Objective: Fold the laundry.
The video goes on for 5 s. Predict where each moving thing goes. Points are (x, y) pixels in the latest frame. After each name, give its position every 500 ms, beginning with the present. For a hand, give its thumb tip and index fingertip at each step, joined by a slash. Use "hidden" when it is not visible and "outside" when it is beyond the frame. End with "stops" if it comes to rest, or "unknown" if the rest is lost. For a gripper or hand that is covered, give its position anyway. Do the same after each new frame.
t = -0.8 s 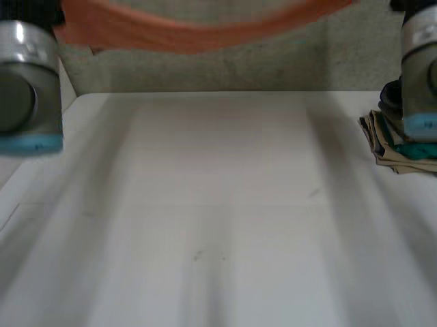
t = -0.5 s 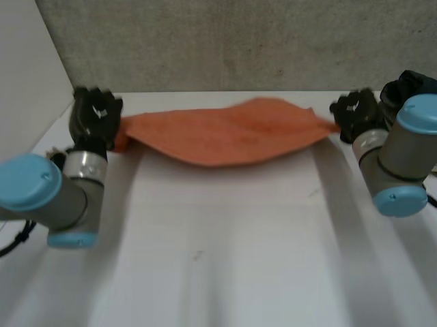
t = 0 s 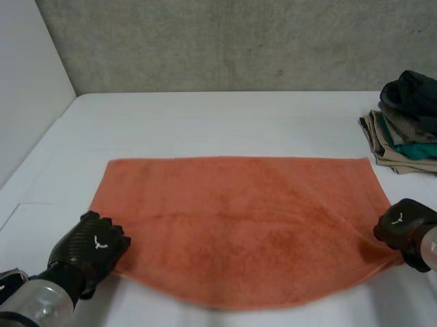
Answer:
orange towel: (242, 225) (251, 185) (254, 184) (277, 188) (294, 198) (244, 195) (249, 198) (224, 196) (231, 198) (221, 202) (215, 196)
left robot hand: (123, 253)/(128, 242) (143, 151)/(146, 138) (147, 154)/(152, 130) (148, 157)/(155, 123) (137, 151)/(145, 107) (136, 149)/(143, 106) (156, 155)/(168, 110) (139, 144)/(147, 95) (221, 200)/(238, 141) (190, 236)/(197, 182) (193, 221)/(207, 163)
right robot hand: (384, 244)/(376, 233) (371, 158)/(364, 144) (382, 194)/(369, 159) (389, 217)/(372, 168) (403, 155)/(391, 133) (179, 210)/(167, 189) (320, 204)/(311, 189) (190, 215)/(168, 185) (273, 197)/(263, 140) (260, 216)/(241, 166) (245, 208)/(229, 168)

